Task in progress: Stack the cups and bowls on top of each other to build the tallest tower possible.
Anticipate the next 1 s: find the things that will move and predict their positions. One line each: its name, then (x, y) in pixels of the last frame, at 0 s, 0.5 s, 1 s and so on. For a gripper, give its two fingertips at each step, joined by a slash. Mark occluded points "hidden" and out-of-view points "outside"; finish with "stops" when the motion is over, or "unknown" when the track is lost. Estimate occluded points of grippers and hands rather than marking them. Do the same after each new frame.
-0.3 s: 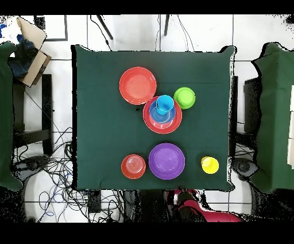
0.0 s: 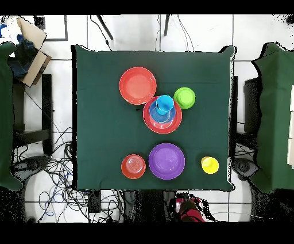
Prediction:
gripper: (183, 192)/(183, 192) (196, 217)/(196, 217) (204, 218)/(204, 218)

